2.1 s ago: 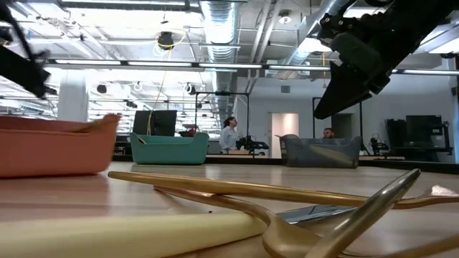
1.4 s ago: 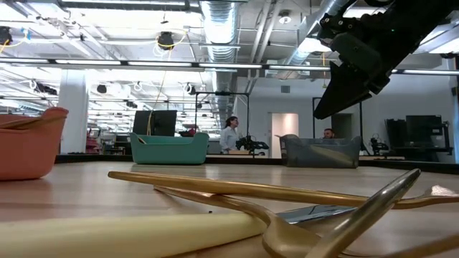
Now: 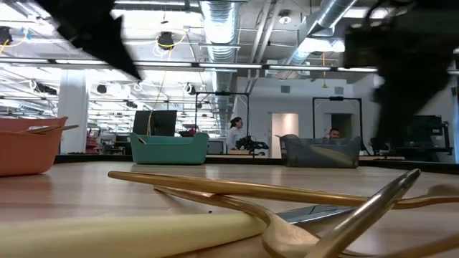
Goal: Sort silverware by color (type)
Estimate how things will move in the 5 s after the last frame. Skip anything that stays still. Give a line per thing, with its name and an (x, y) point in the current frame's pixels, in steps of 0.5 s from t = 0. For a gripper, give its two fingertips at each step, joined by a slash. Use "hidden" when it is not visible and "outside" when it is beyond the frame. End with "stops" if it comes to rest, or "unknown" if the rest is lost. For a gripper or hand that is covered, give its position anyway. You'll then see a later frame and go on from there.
gold fork: hidden hidden hidden hidden hidden (348, 122) (310, 72) (285, 64) (271, 59) (150, 69) (41, 73)
robot's left gripper: (141, 79)/(141, 79) (187, 52)/(192, 53) (192, 75)/(197, 75) (193, 75)/(198, 75) (198, 82)/(202, 82) (239, 89)/(244, 88) (253, 67)/(267, 63) (259, 39)/(267, 19) (268, 29)/(271, 19) (180, 63)/(181, 63) (32, 79)/(32, 78)
robot's right gripper: (373, 140)/(370, 145) outside outside outside outside (337, 120)/(337, 119) (298, 55)/(298, 56) (277, 55)/(277, 56) (259, 45)/(260, 46) (262, 44)/(266, 52) (262, 64)/(267, 73)

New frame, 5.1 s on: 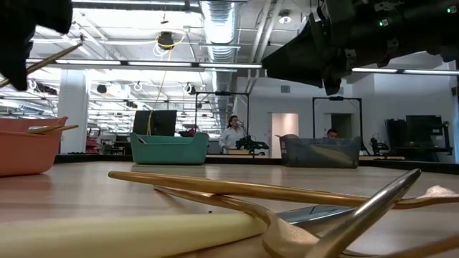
gold fork: (22, 74) (19, 94) (17, 115) (16, 128) stops
gold fork: (355, 226) (355, 226) (355, 226) (356, 226) (235, 201) (259, 135) (224, 97) (163, 68) (86, 39) (48, 83) (19, 115)
gold fork: (308, 195) (308, 195) (308, 195) (308, 195) (303, 190) (295, 182) stops
gold fork: (276, 226) (276, 226) (276, 226) (276, 226) (253, 211) (230, 186) (225, 181) stops
cream-handled knife: (169, 232) (169, 232) (169, 232) (169, 232) (169, 209) (194, 183) (201, 178) stops
robot's left gripper: (23, 88)/(23, 87) (28, 97)/(28, 90) (120, 9)/outside (137, 94)/(121, 83) (139, 94)/(123, 82) (156, 91)/(151, 86) (202, 77)/(199, 70) (182, 99)/(182, 99) (106, 56)/(106, 56) (22, 98)/(22, 98) (5, 124)/(6, 123)
robot's right gripper: (263, 65)/(267, 74) (288, 100)/(283, 111) (371, 72)/(344, 89) outside/(411, 206) (400, 209)/(396, 209) (305, 155)/(304, 155) (266, 101)/(266, 101) (257, 88)/(257, 88) (252, 60)/(256, 62) (261, 72)/(265, 74) (258, 70)/(263, 73)

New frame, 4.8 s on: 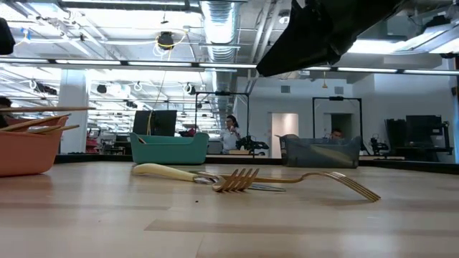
gold fork: (25, 110) (10, 123) (7, 125) stops
gold fork: (294, 181) (294, 181) (295, 181) (300, 180) (316, 180) (320, 180) (341, 180) (344, 175) (303, 148) (223, 120) (144, 93)
gold fork: (225, 181) (225, 181) (226, 181) (226, 181) (226, 181) (226, 181) (226, 181) (205, 181) stops
cream-handled knife: (201, 178) (201, 178) (201, 178) (201, 178) (201, 178) (201, 178) (201, 178) (188, 180) stops
robot's left gripper: (4, 125)/(4, 125) (16, 105)/(18, 99) (94, 51)/(94, 41) (132, 111)/(137, 112) (157, 111)/(162, 113) (160, 107)/(166, 108) (163, 106)/(169, 106) (212, 118)/(220, 118) (258, 106)/(262, 109) (254, 143)/(254, 145) (194, 112)/(194, 112)
robot's right gripper: (259, 71)/(264, 74) (251, 94)/(256, 97) (279, 164)/(283, 163) (303, 181)/(307, 179) (322, 180)/(323, 178) (306, 140)/(308, 138) (331, 192)/(326, 184) (340, 180)/(339, 179) (298, 151)/(299, 151) (280, 142)/(280, 142) (263, 88)/(266, 89)

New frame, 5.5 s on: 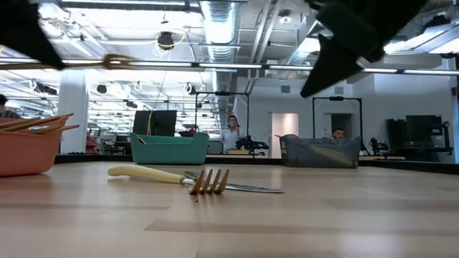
gold fork: (65, 65) (50, 92) (35, 118) (32, 123) stops
gold fork: (205, 181) (205, 181) (205, 181) (205, 181) (205, 181) (217, 181) (230, 177) (171, 152) (93, 123) (44, 109) (38, 118)
cream-handled knife: (188, 180) (188, 180) (188, 180) (188, 180) (188, 180) (187, 180) (157, 178) (165, 179) (185, 181) (197, 183) (197, 183)
robot's left gripper: (68, 66)/(68, 66) (22, 125)/(22, 125) (32, 85)/(31, 81) (119, 62)/(114, 64) (193, 91)/(179, 93) (213, 171)/(197, 177) (207, 188)/(204, 190) (206, 118)/(207, 118) (77, 82)/(77, 82) (37, 120)/(37, 120) (46, 95)/(44, 94)
robot's right gripper: (300, 91)/(304, 90) (304, 97)/(309, 96) (274, 93)/(280, 94) (248, 79)/(253, 81) (322, 84)/(323, 86) (335, 87)/(335, 89) (334, 89)/(334, 90) (346, 96)/(347, 96) (362, 91)/(364, 91) stops

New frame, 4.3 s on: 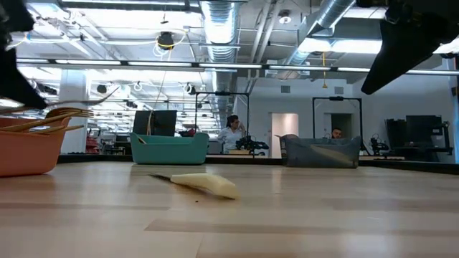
gold fork: (47, 105) (41, 114) (37, 120) stops
cream-handled knife: (197, 183) (197, 183) (197, 183) (199, 182) (203, 181) (223, 167) (249, 144) (272, 128) (290, 122) (314, 114) (335, 120)
robot's left gripper: (45, 104)/(45, 104) (34, 119)/(34, 119) (97, 39)/(96, 39) (182, 138)/(170, 139) (196, 201)/(184, 207) (229, 169)/(228, 171) (251, 145)/(250, 147) (271, 123)/(271, 124) (264, 130)/(264, 131) (242, 145)/(243, 149) (252, 134)/(253, 138)
robot's right gripper: (361, 91)/(363, 91) (362, 92)/(364, 92) (351, 94)/(354, 95) (369, 96)/(370, 97) (374, 94)/(374, 95) (294, 100)/(298, 102) (270, 113)/(270, 117) (281, 145)/(282, 144) (280, 149)/(281, 149) (306, 120)/(308, 120) (322, 124)/(324, 124)

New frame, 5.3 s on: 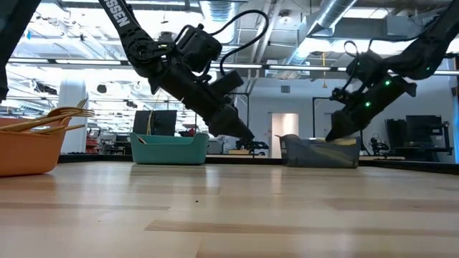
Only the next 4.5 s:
cream-handled knife: (336, 141) (332, 141) (339, 143) (336, 143) (329, 142) (321, 147) (315, 166) (318, 170) stops
robot's left gripper: (251, 134)/(253, 138) (242, 113)/(244, 114) (238, 96)/(240, 96) (234, 105)/(235, 105) (235, 103)/(237, 103) (228, 112)/(229, 112) (196, 44)/(195, 41) (163, 38)/(161, 34) (150, 40)/(150, 35) (144, 64)/(144, 62)
robot's right gripper: (326, 140)/(330, 138) (320, 109)/(328, 108) (323, 138)/(330, 138) (316, 137)/(318, 137) (307, 114)/(307, 113) (302, 114)/(306, 111) (303, 53)/(300, 58) outside (353, 29)/(353, 29) (360, 48)/(359, 48)

